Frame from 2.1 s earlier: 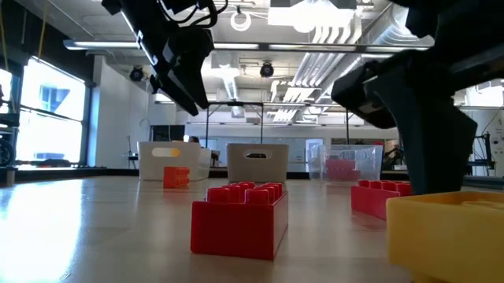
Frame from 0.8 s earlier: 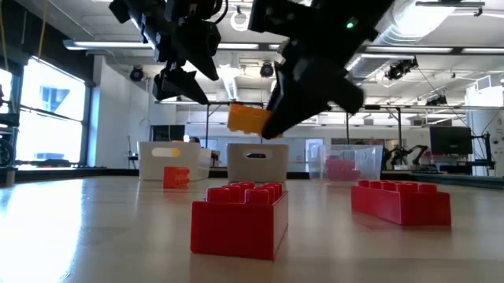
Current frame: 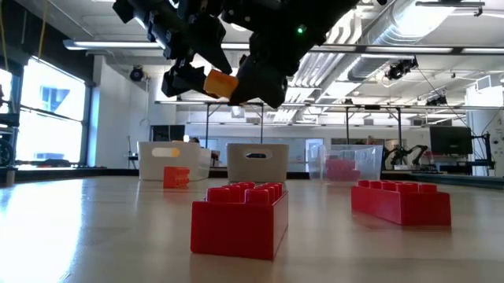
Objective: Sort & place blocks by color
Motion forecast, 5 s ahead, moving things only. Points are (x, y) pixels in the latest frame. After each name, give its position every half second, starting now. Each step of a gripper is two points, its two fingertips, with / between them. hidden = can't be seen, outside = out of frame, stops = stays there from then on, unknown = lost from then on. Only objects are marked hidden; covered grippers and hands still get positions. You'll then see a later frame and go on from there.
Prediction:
yellow block: (226, 86) (225, 88) (220, 104) (201, 123) (184, 131) (175, 139) (173, 147) hidden hidden hidden hidden
robot's left gripper: (220, 96)/(230, 75) (225, 90)/(228, 81) (216, 103)/(218, 100) (199, 117)/(201, 117) (179, 126)/(182, 126) (174, 135)/(176, 137) (174, 136)/(182, 139) (176, 135)/(184, 138) (186, 114)/(194, 115) (195, 100)/(202, 98) (197, 96)/(202, 92)
robot's right gripper: (233, 99)/(237, 92) (234, 100)/(238, 92) (230, 106)/(237, 93) (246, 128)/(253, 117) (263, 144)/(268, 133) (263, 144)/(269, 133) (266, 153)/(271, 146) (313, 138)/(317, 136) (385, 137)/(383, 129) (452, 141)/(441, 133) (423, 124)/(420, 137)

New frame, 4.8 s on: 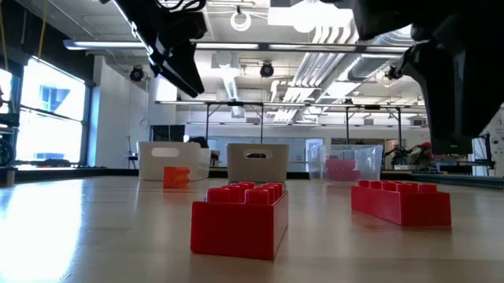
red block: (400, 202) (400, 202) (400, 202) (400, 202) (405, 203) (412, 203) (377, 165) (320, 94) (327, 103) (347, 119) (345, 136)
robot's right gripper: (464, 137)/(440, 141) (386, 118)/(409, 136) (357, 114)/(393, 133) (361, 147)/(402, 162) (362, 179)/(406, 191) (385, 213)/(421, 218) (364, 172)/(378, 171) (307, 90)/(315, 87) (321, 108)/(325, 102) (349, 125)/(353, 119) (335, 138)/(342, 136)

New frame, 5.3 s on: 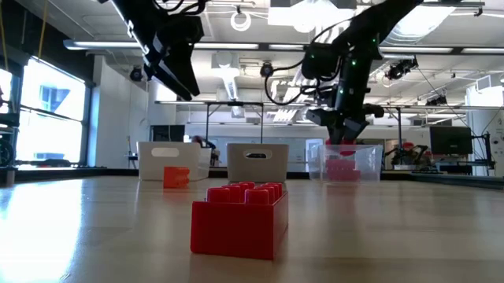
red block: (341, 145) (334, 142) (336, 151) (339, 161) (340, 166) stops
orange block: (176, 177) (176, 177) (176, 177) (176, 177) (175, 177) (176, 177) (192, 173) (231, 141) (244, 129) (253, 121) (256, 131)
robot's left gripper: (192, 100)/(198, 95) (169, 110)/(180, 105) (160, 112)/(174, 105) (160, 131)/(177, 126) (166, 165)/(184, 164) (167, 185)/(180, 187) (179, 184)/(183, 184) (222, 151)/(226, 150) (242, 132)/(247, 130) (249, 130)/(253, 127) (250, 128)/(255, 126)
robot's right gripper: (334, 150)/(343, 149) (327, 145)/(336, 144) (324, 120)/(336, 119) (324, 112)/(336, 111) (326, 114)/(338, 112) (333, 115)/(344, 114) (358, 110)/(364, 107) (383, 99)/(382, 99) (412, 86)/(407, 88) (500, 57)/(473, 68) outside

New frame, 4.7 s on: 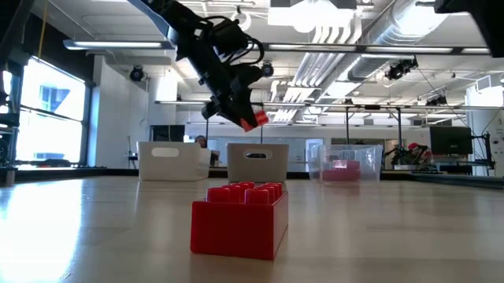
orange block: (254, 120) (257, 140) hidden hidden hidden hidden hidden hidden hidden hidden hidden
yellow block: hidden hidden hidden hidden hidden hidden (498, 97) (408, 13) hidden hidden hidden
robot's left gripper: (251, 129)/(255, 127) (250, 128)/(256, 125) (248, 130)/(256, 125) (254, 118)/(261, 109) (246, 67)/(250, 54) (231, 53)/(234, 40) (235, 70)/(236, 59) (249, 54)/(244, 41) (275, 11)/outside outside outside
robot's right gripper: outside outside outside outside outside outside outside (399, 3)/(399, 6) outside outside outside

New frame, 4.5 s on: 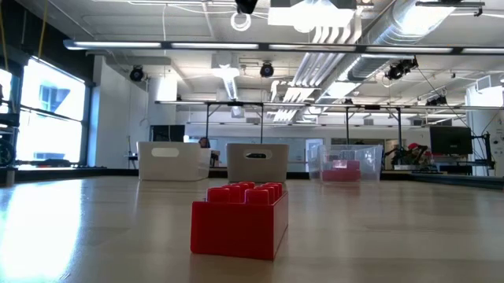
yellow block: hidden hidden hidden hidden (247, 49) (214, 97) (189, 118) (187, 137) (187, 140) hidden hidden
robot's left gripper: outside outside outside outside (246, 70)/(247, 67) (210, 108)/(212, 107) (184, 127)/(187, 127) (179, 146)/(182, 147) (183, 153)/(188, 154) (176, 151)/(182, 153) (178, 152)/(186, 154)
robot's right gripper: outside outside outside outside outside (361, 65)/(367, 75) (416, 87)/(424, 99) (469, 72)/(487, 90) outside outside outside

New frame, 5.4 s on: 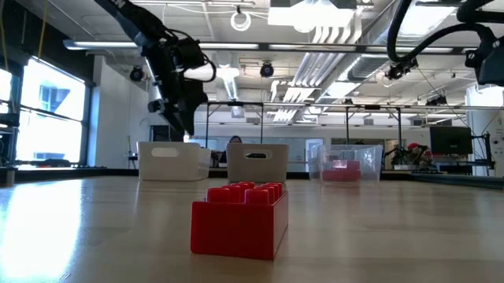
orange block: hidden hidden (469, 189) (394, 165) (311, 139) (277, 130) (271, 129) (269, 135) hidden hidden hidden
robot's left gripper: (184, 136)/(192, 137) (195, 111)/(202, 108) (202, 111)/(207, 106) (201, 107)/(203, 100) (200, 98)/(199, 89) (195, 91)/(192, 79) (200, 87)/(198, 78) (220, 77)/(221, 69) stops
robot's right gripper: outside outside outside (397, 177)/(407, 175) (314, 146)/(322, 146) (257, 124)/(263, 127) (262, 126)/(269, 128) (268, 142)/(274, 144) (268, 144)/(278, 146) (281, 119)/(291, 126) (339, 115)/(346, 125)

